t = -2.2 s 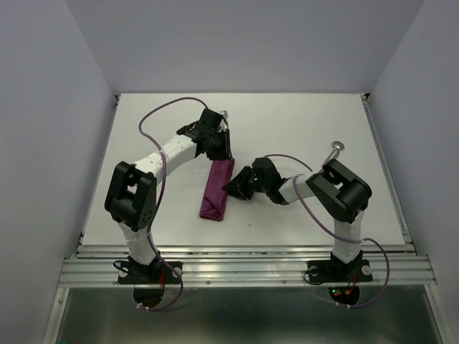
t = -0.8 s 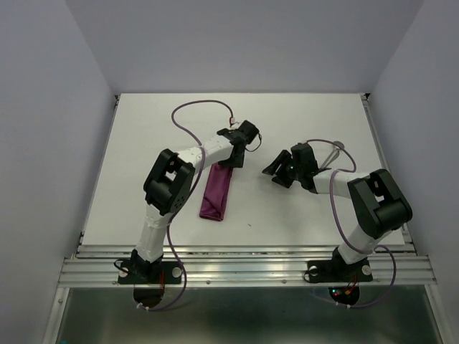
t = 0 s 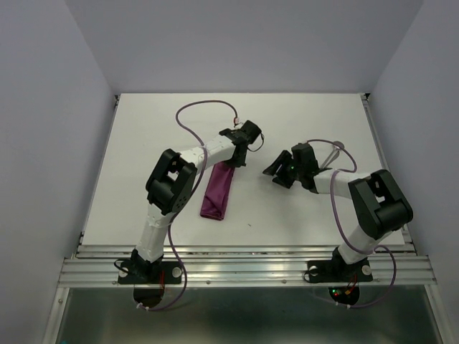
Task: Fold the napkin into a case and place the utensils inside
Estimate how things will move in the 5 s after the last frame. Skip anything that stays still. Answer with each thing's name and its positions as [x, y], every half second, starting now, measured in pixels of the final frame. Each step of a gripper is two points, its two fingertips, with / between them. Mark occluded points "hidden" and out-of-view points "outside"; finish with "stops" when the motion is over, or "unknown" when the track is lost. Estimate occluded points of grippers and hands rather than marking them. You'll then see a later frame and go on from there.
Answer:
purple cloth napkin: [218, 189] [229, 188] stops
robot's left gripper: [233, 166]/[233, 166] [248, 165]/[248, 165] [251, 162]/[251, 162] [253, 162]/[253, 162] [253, 162]/[253, 162] [253, 162]/[253, 162] [253, 171]/[253, 171] [252, 174]/[252, 174] stops
robot's right gripper: [265, 171]/[273, 179] [268, 171]/[277, 176] [259, 166]/[266, 168] [253, 167]/[259, 168] [255, 170]/[257, 170] [259, 168]/[259, 168] [259, 166]/[259, 166] [258, 166]/[258, 166] stops

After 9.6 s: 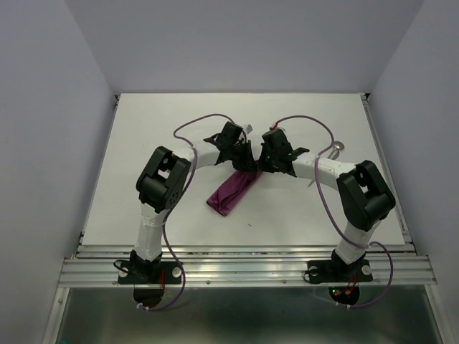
robot's left gripper: [258, 170]/[258, 170] [254, 170]/[254, 170] [248, 173]/[248, 173] [253, 176]/[253, 176] [257, 176]/[257, 176] [256, 168]/[256, 168] [248, 175]/[248, 175] [247, 178]/[247, 178] [259, 173]/[259, 173] [260, 179]/[260, 179] [261, 178]/[261, 178]
robot's right gripper: [258, 166]/[258, 166] [258, 167]/[258, 167] [257, 167]/[257, 167] [257, 167]/[257, 167] [259, 167]/[259, 167] [258, 168]/[262, 169] [260, 163]/[267, 164] [263, 172]/[269, 174] [262, 168]/[266, 169] stops

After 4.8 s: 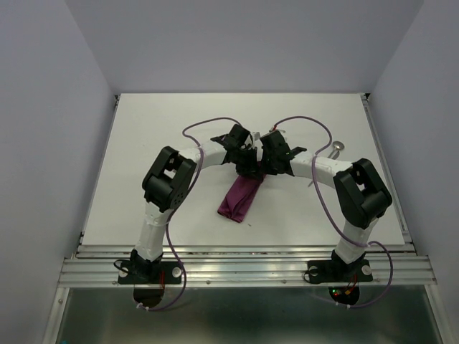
robot's left gripper: [260, 179]/[260, 179] [263, 176]/[263, 176] [264, 171]/[264, 171] [262, 171]/[262, 171] [256, 171]/[256, 171] [255, 179]/[255, 179] [260, 178]/[260, 178] [262, 173]/[262, 173] [261, 173]/[261, 173] [257, 171]/[257, 171] [241, 182]/[241, 182]
robot's right gripper: [264, 170]/[264, 170] [263, 169]/[263, 169] [262, 167]/[262, 167] [263, 167]/[263, 167] [262, 167]/[262, 167] [262, 167]/[262, 167] [262, 168]/[262, 168] [262, 168]/[262, 168] [261, 168]/[265, 169] [263, 166]/[271, 168] [261, 186]/[266, 187]

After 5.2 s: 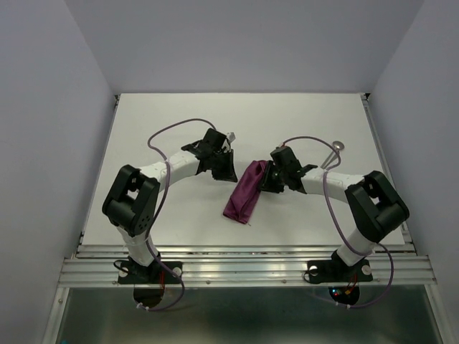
purple cloth napkin: [245, 191] [243, 188] [240, 178] stops
robot's left gripper: [237, 181]/[237, 181] [232, 172]/[232, 172] [225, 174]/[225, 174] [235, 177]/[238, 178] [236, 186]/[248, 192] [238, 191]/[245, 195] [239, 192]/[243, 194] [241, 191]/[241, 191] [243, 190]/[243, 190] [245, 189]/[245, 189] [248, 187]/[248, 187]
robot's right gripper: [257, 187]/[261, 188] [255, 184]/[255, 184] [252, 174]/[257, 175] [259, 185]/[265, 187] [260, 186]/[267, 189] [260, 186]/[267, 189] [260, 186]/[267, 189] [254, 189]/[261, 191] [246, 189]/[252, 192] [247, 193]/[247, 193] [246, 193]/[246, 193]

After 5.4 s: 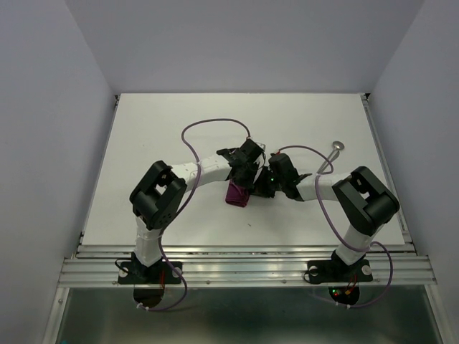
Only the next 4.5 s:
robot's left gripper: [249, 187]/[249, 187] [248, 189]/[248, 189] [245, 184]/[253, 187] [235, 184]/[235, 184] [235, 194]/[235, 194] [238, 195]/[238, 195] [240, 183]/[240, 183] [238, 172]/[238, 172] [244, 174]/[244, 174] [250, 172]/[250, 172]
robot's right gripper: [246, 192]/[246, 192] [246, 192]/[246, 192] [247, 192]/[247, 192] [249, 188]/[257, 191] [244, 186]/[256, 192] [245, 188]/[247, 190] stops

